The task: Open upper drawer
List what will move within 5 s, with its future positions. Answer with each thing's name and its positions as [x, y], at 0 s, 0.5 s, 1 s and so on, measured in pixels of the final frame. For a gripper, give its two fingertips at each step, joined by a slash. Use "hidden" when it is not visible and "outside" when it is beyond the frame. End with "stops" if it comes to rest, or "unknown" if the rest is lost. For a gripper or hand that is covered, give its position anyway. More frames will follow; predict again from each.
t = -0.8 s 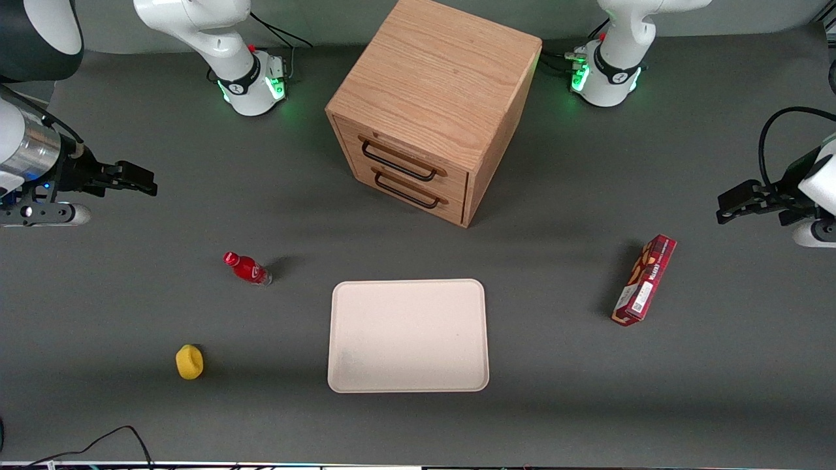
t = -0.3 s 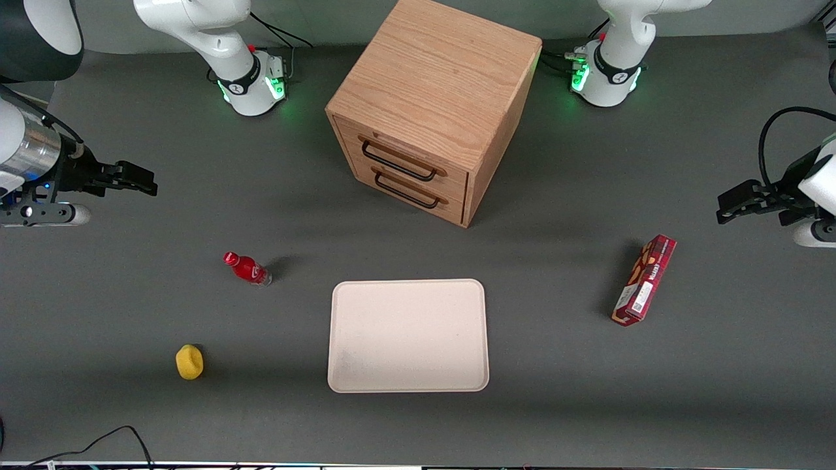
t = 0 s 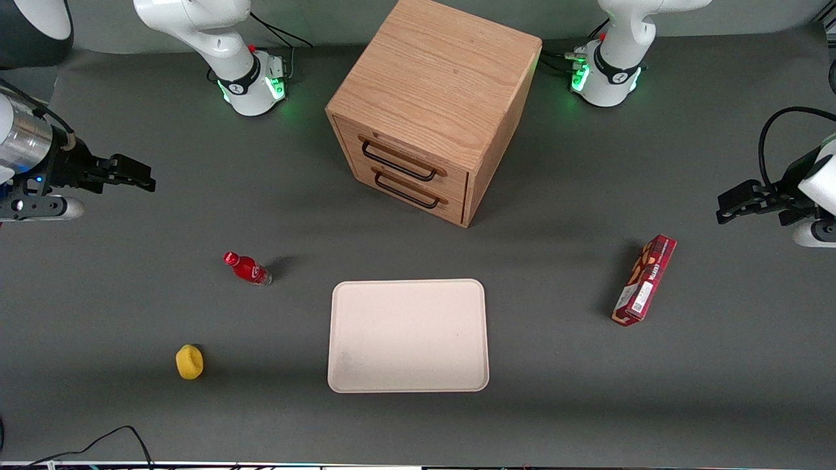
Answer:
wooden upper drawer with black handle: [427, 110] [427, 110] [427, 110] [427, 110] [427, 110] [427, 110] [424, 116] [409, 143] [397, 164] [387, 183] [376, 201]
gripper: [106, 188]/[154, 186] [216, 162]/[259, 142] [311, 178]/[336, 138] [360, 198]/[374, 158] [380, 194]/[393, 154] [386, 197]/[400, 158] [390, 204]/[403, 167] [373, 246]/[389, 211] [355, 266]/[373, 231] [339, 283]/[359, 250] [324, 301]/[344, 267]

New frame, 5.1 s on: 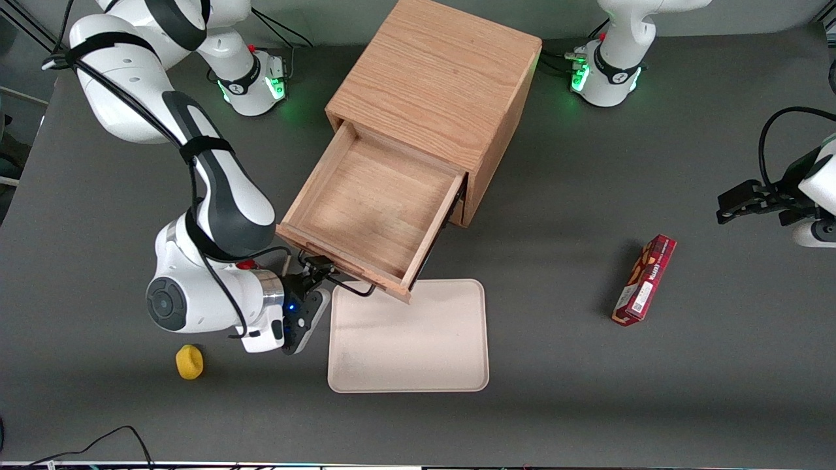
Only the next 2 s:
gripper: [319, 307]/[339, 272] [310, 318]/[331, 281] [258, 264]/[299, 240] [164, 183]/[213, 185] [136, 159]/[184, 160]

